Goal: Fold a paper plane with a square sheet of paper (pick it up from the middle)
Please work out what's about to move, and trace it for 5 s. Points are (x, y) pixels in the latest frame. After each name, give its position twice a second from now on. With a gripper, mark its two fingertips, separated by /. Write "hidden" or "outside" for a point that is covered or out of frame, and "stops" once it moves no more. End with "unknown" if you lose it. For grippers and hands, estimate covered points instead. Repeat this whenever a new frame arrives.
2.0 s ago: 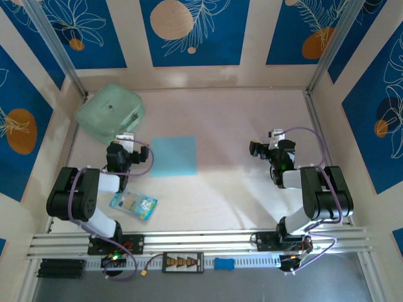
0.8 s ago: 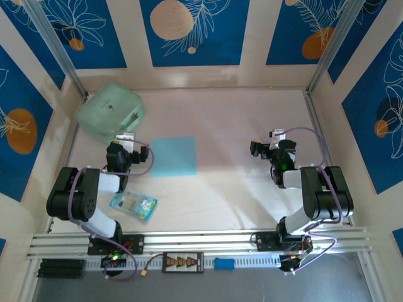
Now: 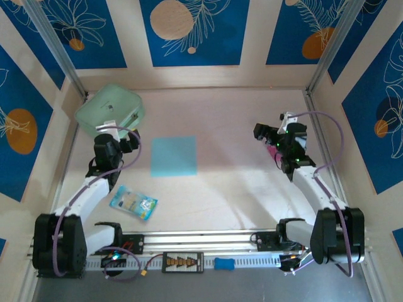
light blue square paper sheet: (174, 157) (174, 157) (174, 157) (173, 157) (173, 157) (179, 161) (186, 165) (187, 173) (187, 177) stops
robot's left gripper: (111, 135)/(133, 131) (141, 141)/(158, 136) (165, 146)/(184, 144) (162, 155)/(181, 153) (161, 156)/(181, 155) (165, 158)/(184, 158) (175, 165)/(195, 168) (180, 171)/(200, 176) (176, 173)/(196, 179) stops
robot's right gripper: (260, 125)/(281, 129) (243, 144)/(259, 150) (228, 155)/(244, 161) (224, 161)/(239, 169) (225, 162)/(240, 170) (224, 159)/(238, 167) (227, 160)/(241, 169) (227, 161)/(241, 170) (231, 162)/(246, 172) stops

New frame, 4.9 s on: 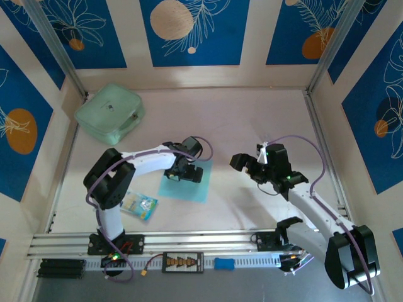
light blue square paper sheet: (186, 178) (185, 181) (184, 182) (184, 182) (184, 182) (189, 181) (200, 178) (212, 175) (219, 174) (219, 177) (217, 178)
robot's left gripper: (175, 175)/(196, 179) (174, 178)/(195, 182) (176, 176)/(198, 178) (175, 177)/(197, 180) (174, 179)/(195, 182) (174, 180)/(195, 183) (176, 180)/(193, 183) (204, 174)/(213, 174) (220, 166)/(227, 163) (212, 177)/(219, 173) (206, 178)/(216, 175)
robot's right gripper: (232, 161)/(246, 170) (236, 160)/(249, 171) (230, 170)/(245, 178) (229, 172)/(244, 181) (229, 170)/(244, 178) (229, 171)/(245, 179) (230, 170)/(246, 179) (248, 166)/(265, 177) (245, 163)/(259, 175) (239, 163)/(250, 173) (239, 167)/(247, 176)

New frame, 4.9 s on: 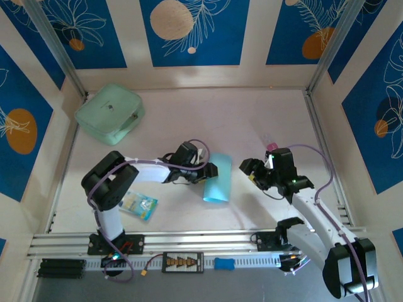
robot's left gripper: (208, 178)/(217, 174) (204, 178)/(213, 177) (203, 178)/(211, 176) (204, 179)/(211, 176) (204, 182)/(212, 179) (202, 182)/(211, 179) (201, 181)/(211, 179) (201, 181)/(210, 179) (191, 170)/(209, 170) (186, 162)/(201, 164) (199, 180)/(209, 178)
robot's right gripper: (241, 167)/(250, 176) (232, 171)/(240, 178) (230, 171)/(238, 177) (229, 172)/(237, 178) (229, 173)/(237, 180) (228, 174)/(236, 180) (225, 179)/(228, 181) (219, 183)/(221, 184) stops

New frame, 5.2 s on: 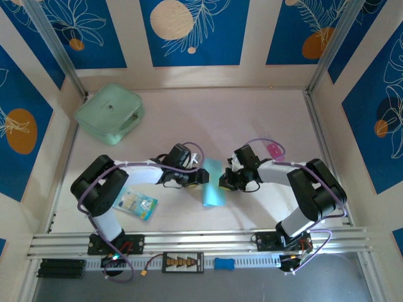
robot's right gripper: (220, 186)/(221, 186) (220, 185)/(221, 186) (223, 168)/(226, 170) (228, 173)/(231, 175) (229, 176)/(232, 178) (229, 178)/(232, 180) stops

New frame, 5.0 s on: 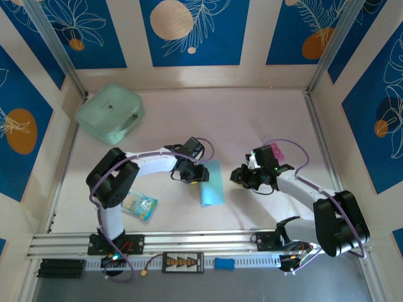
robot's right gripper: (231, 179)/(235, 181) (231, 179)/(235, 181) (231, 179)/(235, 181) (231, 179)/(235, 181) (231, 179)/(235, 181) (230, 179)/(233, 182) (230, 180)/(233, 182) (229, 180)/(232, 182) (228, 181)/(231, 183) (227, 181)/(230, 182) (220, 179)/(220, 180)

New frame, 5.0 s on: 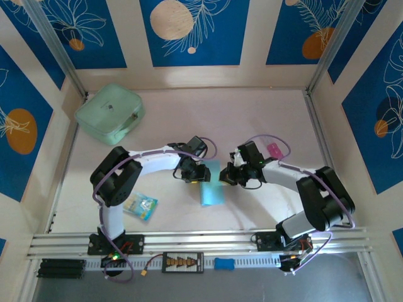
robot's left gripper: (198, 182)/(207, 182) (198, 182)/(207, 182) (197, 179)/(209, 179) (210, 170)/(211, 170) (210, 178)/(210, 178) (205, 182)/(205, 182) (208, 185)/(208, 185) (206, 188)/(206, 188) (208, 188)/(209, 188) (205, 194)/(205, 194) (208, 197)/(209, 197)

